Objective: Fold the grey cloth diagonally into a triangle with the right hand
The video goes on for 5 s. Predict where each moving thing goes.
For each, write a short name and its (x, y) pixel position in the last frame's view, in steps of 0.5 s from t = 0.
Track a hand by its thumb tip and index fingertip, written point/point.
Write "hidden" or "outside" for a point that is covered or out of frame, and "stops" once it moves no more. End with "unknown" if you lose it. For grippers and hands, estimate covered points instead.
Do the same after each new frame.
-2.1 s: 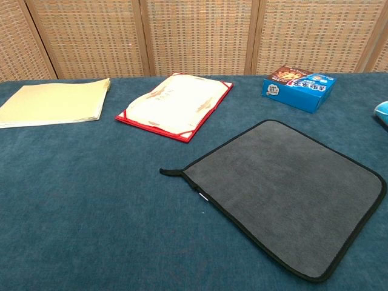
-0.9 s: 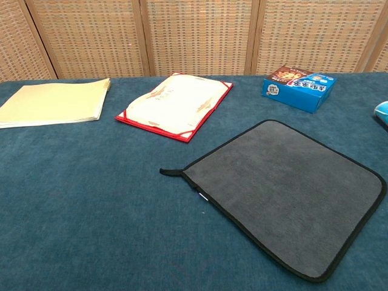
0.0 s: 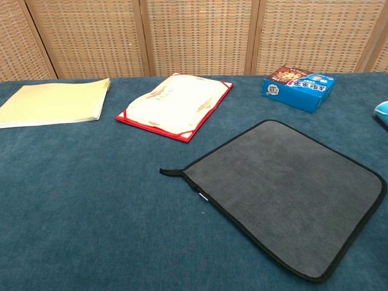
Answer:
right robot hand: outside (382, 290)/(346, 209) (351, 290)/(316, 210) (331, 290)/(298, 213) (320, 290)/(288, 216) (314, 290)/(286, 216) (309, 290)/(283, 216) (301, 287)/(276, 215) (297, 278)/(274, 212) (301, 271)/(286, 222) (304, 265)/(297, 231)

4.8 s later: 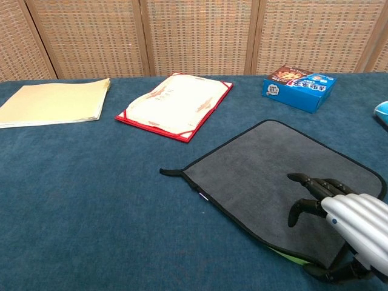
grey and green cloth: (287, 192) (287, 192) (287, 191) (287, 190) (286, 185) (285, 180) (284, 175) (283, 168) (281, 163) (280, 160) (279, 157)
right robot hand: (304, 266)/(291, 226) (304, 263)/(305, 240) (303, 253)/(306, 242) (302, 249)/(306, 242) (294, 219)/(296, 211) (285, 187)/(288, 179) (274, 164)/(275, 156) (268, 141)/(269, 133) (265, 131)/(266, 124) (263, 124)/(263, 117) (262, 120)/(263, 113)

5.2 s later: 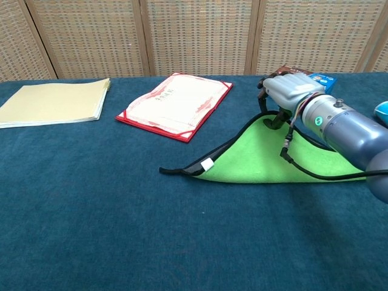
right robot hand: (264, 121)/(265, 114) (267, 122)/(267, 115) (266, 122)/(267, 115) (267, 122)/(267, 115) (270, 119)/(270, 113) (269, 122)/(266, 116) (273, 123)/(260, 93) (277, 121)/(264, 91) (274, 124)/(262, 94) (281, 123)/(267, 90) (310, 121)/(293, 78)

